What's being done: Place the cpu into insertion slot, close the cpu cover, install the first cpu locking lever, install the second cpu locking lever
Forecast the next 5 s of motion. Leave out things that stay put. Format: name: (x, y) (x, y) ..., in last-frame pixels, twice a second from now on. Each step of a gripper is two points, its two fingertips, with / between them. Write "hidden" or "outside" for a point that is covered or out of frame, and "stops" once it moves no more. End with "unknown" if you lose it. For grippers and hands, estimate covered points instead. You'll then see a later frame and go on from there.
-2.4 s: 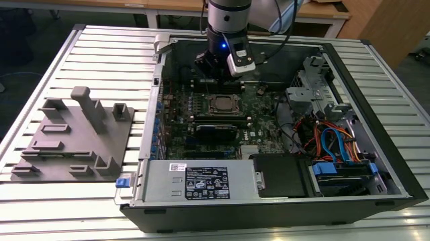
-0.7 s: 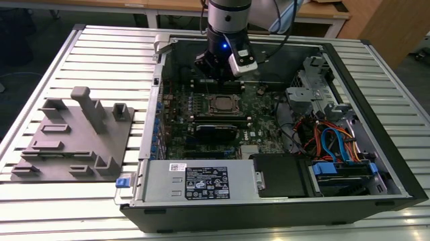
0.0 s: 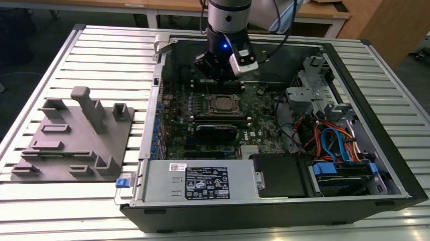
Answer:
gripper: (220, 94)/(219, 94) (220, 94)/(219, 94) (219, 94)/(219, 94) (219, 94)/(219, 94) (220, 93)/(220, 93) (220, 88)/(220, 88) (220, 87)/(220, 87) (221, 85)/(220, 85) stops

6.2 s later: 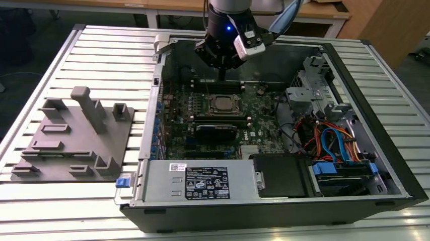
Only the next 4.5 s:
gripper: (221, 84)/(221, 84) (221, 84)/(221, 84) (218, 84)/(218, 84) (213, 85)/(213, 85) (213, 87)/(213, 87) (212, 87)/(212, 87) (207, 88)/(207, 88) (206, 89)/(206, 89) stops

